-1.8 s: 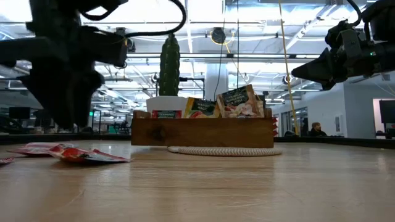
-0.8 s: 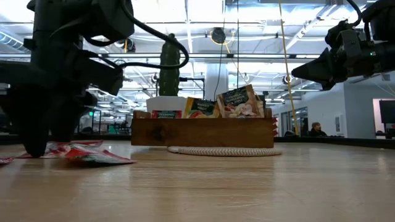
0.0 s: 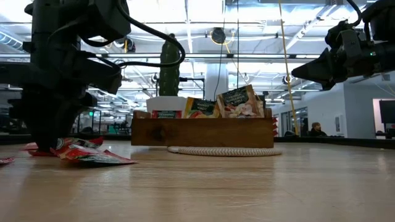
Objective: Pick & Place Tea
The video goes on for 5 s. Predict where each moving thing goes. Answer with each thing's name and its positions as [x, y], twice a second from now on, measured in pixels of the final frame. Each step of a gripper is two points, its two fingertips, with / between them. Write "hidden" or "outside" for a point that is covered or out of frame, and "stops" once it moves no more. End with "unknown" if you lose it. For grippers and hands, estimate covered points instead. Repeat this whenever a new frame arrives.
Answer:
red tea packet: [67, 147] [96, 103] [138, 101] [173, 104] [176, 103] [176, 104] [173, 108] [170, 112] [167, 119] [167, 125] [168, 127]
robot's left gripper: [55, 158]/[47, 160] [92, 110]/[91, 110] [164, 87]/[167, 86] [168, 111]/[172, 111] [172, 109]/[175, 108] [172, 109]/[175, 108] [167, 111]/[176, 111] [164, 101]/[172, 101] [162, 87]/[169, 89] [163, 73]/[164, 73] [158, 122]/[158, 122]

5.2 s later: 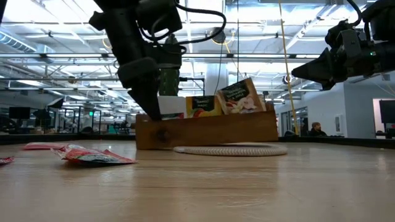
robot's left gripper: [160, 123]/[160, 123] [169, 106]/[169, 106] [168, 112]/[168, 112] [166, 136]/[166, 136] [169, 129]/[169, 129] [170, 132]/[170, 132] [169, 128]/[170, 128] [171, 122]/[171, 122] [173, 110]/[173, 111] [173, 109]/[173, 109] [163, 130]/[163, 130]

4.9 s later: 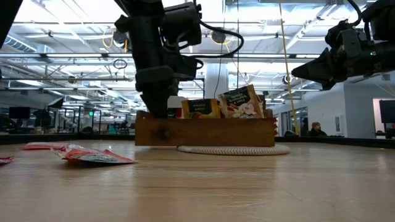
red tea packet: [167, 124] [165, 124] [164, 125] [161, 123] [159, 122] stops
robot's left gripper: [165, 128]/[165, 128] [161, 132]/[161, 132] [160, 141]/[160, 141] [163, 136]/[163, 136] [163, 134]/[163, 134] [168, 124]/[168, 124] [140, 95]/[140, 95] [72, 94]/[73, 95] [11, 126]/[9, 125] outside [6, 153]/outside

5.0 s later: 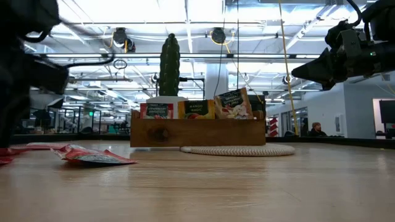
second red tea packet: [7, 151] [16, 153] [17, 152] [12, 149] [17, 150] [15, 150] [21, 150] [26, 150] [30, 149] [26, 150] [10, 150]
robot's left gripper: [6, 153]/outside [27, 129]/[8, 108] outside outside outside outside [20, 149]/[20, 149] [59, 138]/[59, 138] [66, 141]/[66, 141] [63, 152]/[63, 152] [28, 152]/[28, 152]

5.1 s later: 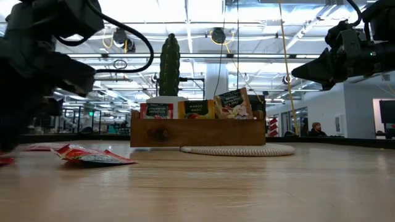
second red tea packet: [6, 150] [1, 153] [3, 153] [8, 155] [9, 155] [9, 155] [9, 155] [9, 155] [9, 155] [10, 154] [17, 152]
robot's left gripper: [8, 152]/[8, 152] outside outside outside [33, 92]/[19, 60] [82, 97]/[74, 73] [75, 88]/[67, 90] [16, 132]/outside outside outside [7, 175]/[5, 177]

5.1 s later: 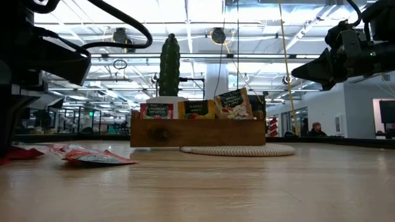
second red tea packet: [19, 152] [66, 111] [130, 86] [156, 98] [158, 111] [158, 116] [159, 120] [159, 120] [157, 121] [154, 125] [155, 125]
robot's left gripper: [6, 175]/[5, 176] [57, 94]/[56, 95] [139, 88]/[139, 88] [152, 104]/[152, 105] [153, 108]/[153, 111] [153, 103]/[153, 111] [156, 101]/[156, 102] [165, 118]/[165, 118] [162, 124]/[162, 124] [158, 133]/[158, 133] [158, 126]/[158, 126]

